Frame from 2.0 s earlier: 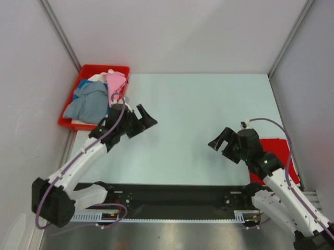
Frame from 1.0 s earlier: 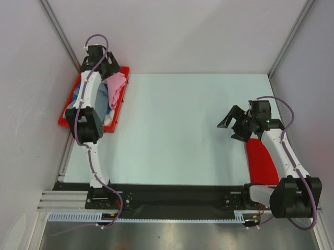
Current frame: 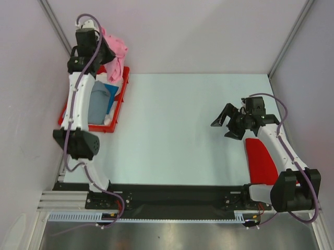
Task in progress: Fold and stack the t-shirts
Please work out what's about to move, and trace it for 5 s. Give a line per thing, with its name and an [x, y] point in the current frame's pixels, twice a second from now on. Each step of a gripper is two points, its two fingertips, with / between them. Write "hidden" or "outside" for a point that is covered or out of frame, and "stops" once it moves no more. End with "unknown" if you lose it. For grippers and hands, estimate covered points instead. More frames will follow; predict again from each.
pink t-shirt: [114, 55] [162, 119] [174, 144] [174, 144] [174, 144] [174, 144] [174, 144] [174, 143] [174, 143] [178, 137] [205, 107]
robot's left gripper: [114, 54]/[114, 54] [131, 111]/[148, 111] [121, 123]/[135, 123] [165, 150]/[172, 153] [180, 157]/[186, 161] [191, 154]/[197, 157] [186, 157]/[191, 159] [182, 155]/[182, 155] [178, 152]/[178, 152] [178, 145]/[178, 145] [159, 92]/[159, 92]
robot's right gripper: [212, 125]/[225, 134] [203, 132]/[217, 140] [185, 144]/[193, 146] [186, 126]/[192, 128] [185, 126]/[193, 128] [188, 126]/[194, 128] [189, 127]/[195, 129] [185, 126]/[193, 130] [183, 127]/[190, 130] [187, 119]/[187, 119] [225, 51]/[225, 51]

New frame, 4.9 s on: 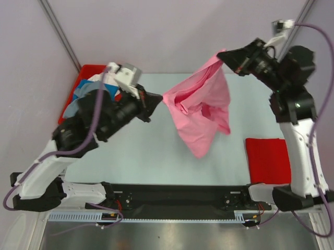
pink t-shirt: [201, 104] [233, 124] [247, 125] [218, 133] [190, 141] [183, 143] [182, 137] [180, 128] [178, 120] stops
robot's left gripper: [162, 96]/[162, 96] [202, 118]/[202, 118] [166, 97]/[166, 97] [127, 136]/[127, 136] [118, 139]/[131, 136] [153, 137]/[158, 137] [153, 124]/[158, 123] [146, 106]/[158, 104] [132, 122]/[146, 121] [138, 144]/[139, 144] [150, 111]/[150, 111]
robot's right gripper: [219, 53]/[219, 53] [279, 52]/[279, 52] [235, 35]/[235, 35] [157, 86]/[162, 87] [204, 131]/[216, 134] [209, 155]/[220, 159] [205, 147]/[216, 149] [198, 101]/[209, 103] [207, 121]/[221, 122] [190, 147]/[203, 150] [185, 141]/[197, 144]

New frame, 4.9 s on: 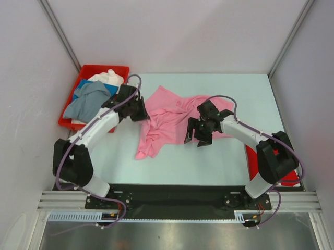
robot's left gripper: [149, 118]/[149, 118] [139, 114]/[148, 112] [137, 145]/[148, 144] [144, 136]/[144, 136] [141, 109]/[147, 108] [127, 113]/[141, 111] [121, 124]/[135, 120] [116, 128]/[131, 123] [115, 132]/[129, 128] [129, 146]/[139, 143] [138, 161]/[143, 159]
robot's right gripper: [185, 142]/[198, 145] [191, 145]/[203, 149] [195, 148]/[207, 152] [201, 146]/[213, 151] [200, 145]/[211, 151] [193, 140]/[204, 144] [156, 141]/[166, 147] [152, 138]/[159, 144] [154, 145]/[154, 145] [172, 166]/[180, 167] [189, 147]/[197, 148]

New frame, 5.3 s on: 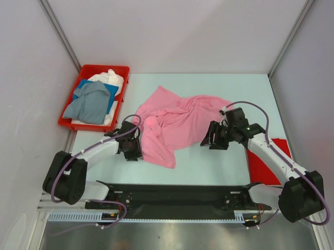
pink t-shirt: [177, 122] [177, 122] [177, 123] [176, 123] [176, 123] [179, 120] [182, 116] [172, 105] [159, 98] [146, 145] [200, 146]
robot's left gripper: [138, 159]/[142, 158] [139, 157]/[142, 156] [137, 154]/[137, 154] [137, 155]/[137, 155] [137, 153]/[137, 153] [136, 149]/[136, 149] [131, 127]/[131, 127] [126, 81]/[126, 81] [78, 55]/[78, 55] [8, 80]/[8, 80] [149, 66]/[149, 66]
robot's right gripper: [201, 145]/[209, 147] [208, 142]/[216, 145] [224, 138]/[231, 142] [229, 133]/[234, 138] [233, 132]/[237, 137] [235, 134]/[237, 136] [233, 125]/[233, 125] [237, 88]/[237, 88] [258, 72]/[258, 72] [285, 77]/[285, 77] [237, 79]/[237, 79]

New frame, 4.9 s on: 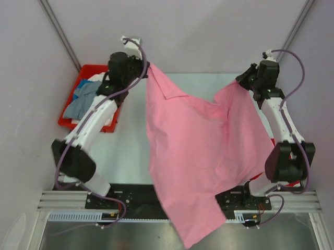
pink t-shirt: [199, 147] [201, 133] [199, 116] [147, 92] [156, 137] [180, 135] [172, 141] [164, 146] [171, 151] [186, 148] [184, 142]
robot's left gripper: [148, 62]/[148, 62] [145, 78]/[145, 78] [136, 55]/[136, 55] [52, 57]/[52, 57] [52, 55]/[52, 55] [129, 56]/[129, 56] [99, 33]/[99, 33] [5, 83]/[5, 83] [114, 56]/[114, 56] [137, 89]/[137, 89] [136, 73]/[136, 73]
robot's right gripper: [238, 78]/[238, 78] [228, 80]/[228, 80] [238, 61]/[238, 61] [265, 73]/[265, 73] [260, 78]/[260, 78] [238, 80]/[238, 80] [254, 64]/[254, 64] [288, 89]/[288, 89] [244, 87]/[244, 87] [227, 94]/[227, 94] [231, 83]/[231, 83]

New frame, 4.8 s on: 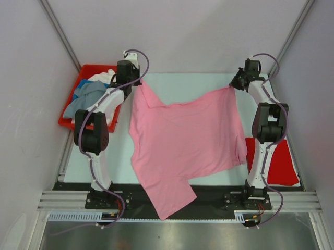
robot's left gripper: [138, 77]/[138, 77] [135, 75]/[135, 75] [135, 82]/[135, 82] [133, 103]/[133, 103] [131, 119]/[131, 119] [129, 133]/[135, 130] [125, 122]/[135, 119] [128, 118]/[137, 116] [130, 118]/[137, 117] [131, 113]/[131, 113] [124, 113]/[134, 110]
robot's right gripper: [230, 85]/[230, 85] [230, 85]/[230, 85] [234, 92]/[234, 92] [237, 99]/[237, 99] [240, 105]/[240, 105] [242, 111]/[242, 111] [239, 96]/[249, 100] [233, 102]/[241, 106] [231, 105]/[237, 107] [232, 105]/[232, 105] [229, 96]/[232, 98]

